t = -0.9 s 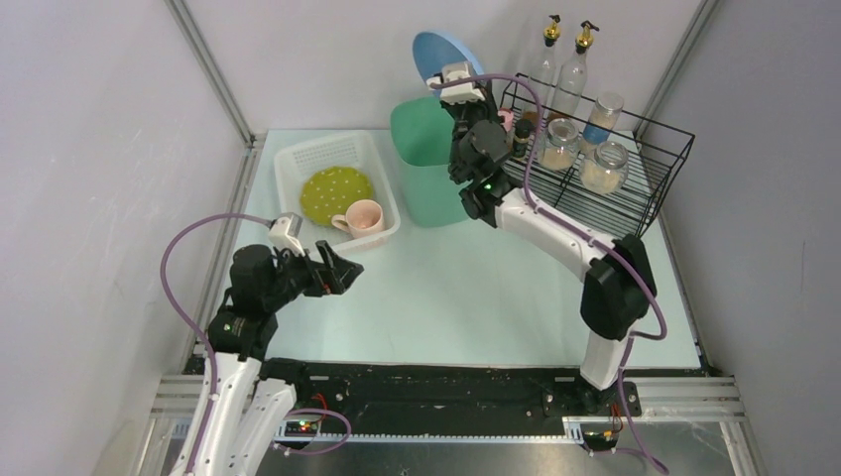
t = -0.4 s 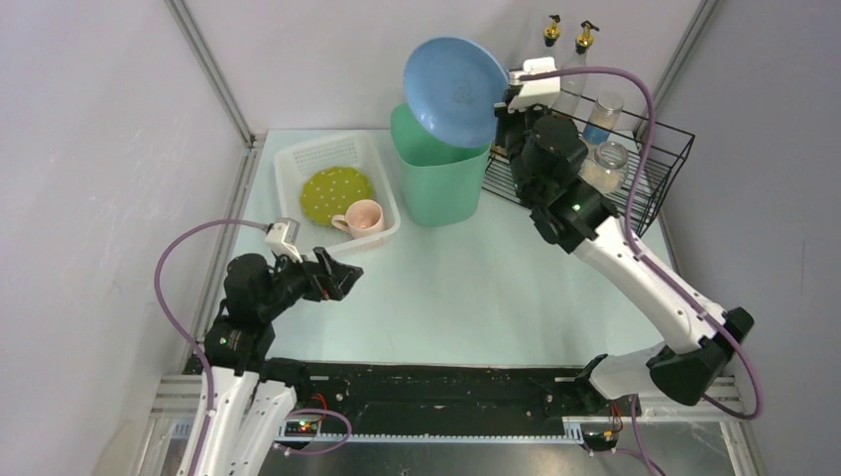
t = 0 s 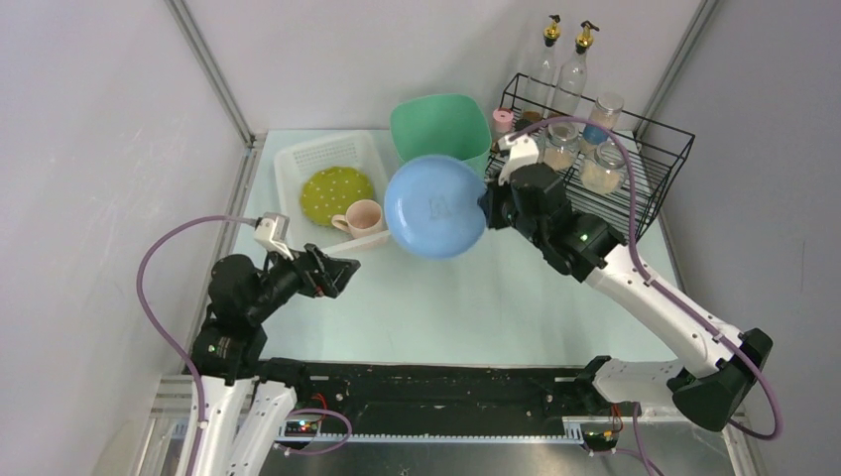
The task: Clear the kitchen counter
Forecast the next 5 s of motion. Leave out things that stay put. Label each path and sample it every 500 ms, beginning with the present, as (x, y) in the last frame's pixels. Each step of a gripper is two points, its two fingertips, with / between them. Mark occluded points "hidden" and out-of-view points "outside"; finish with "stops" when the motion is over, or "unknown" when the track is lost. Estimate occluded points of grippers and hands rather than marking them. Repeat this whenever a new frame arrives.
blue plate: (436, 206) (419, 256) (401, 263) (397, 258) (368, 235) (345, 211) (332, 186) (328, 176) (333, 183) (335, 190) (334, 192)
robot's left gripper: (328, 256)/(358, 261) (331, 249)/(361, 255) (346, 251)/(372, 258) (361, 249)/(361, 249) (354, 248)/(354, 248) (303, 215)/(303, 215) (296, 191)/(296, 191) (300, 188)/(300, 188) (304, 196)/(307, 191) (295, 203)/(318, 179) (296, 208)/(325, 188)
robot's right gripper: (482, 199)/(482, 199) (464, 246)/(464, 246) (444, 253)/(444, 253) (444, 252)/(444, 252) (448, 254)/(462, 251) (475, 277)/(492, 275) (481, 286)/(497, 283) (497, 295)/(513, 292) (501, 301)/(517, 299) (497, 303)/(518, 300) (483, 298)/(518, 294)

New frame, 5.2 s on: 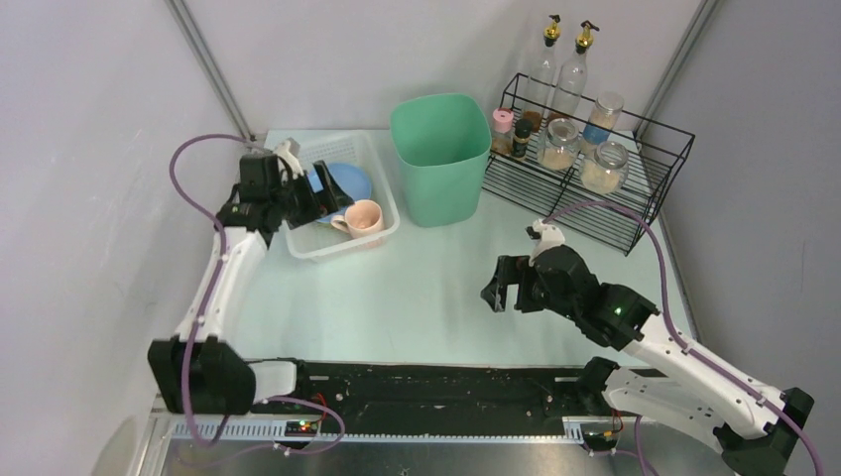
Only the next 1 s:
robot's left gripper: (321, 214)/(351, 201) (317, 248)/(351, 246) (312, 263)/(346, 263)
robot's right gripper: (484, 292)/(519, 289) (523, 261)/(565, 261) (548, 259)/(592, 259)

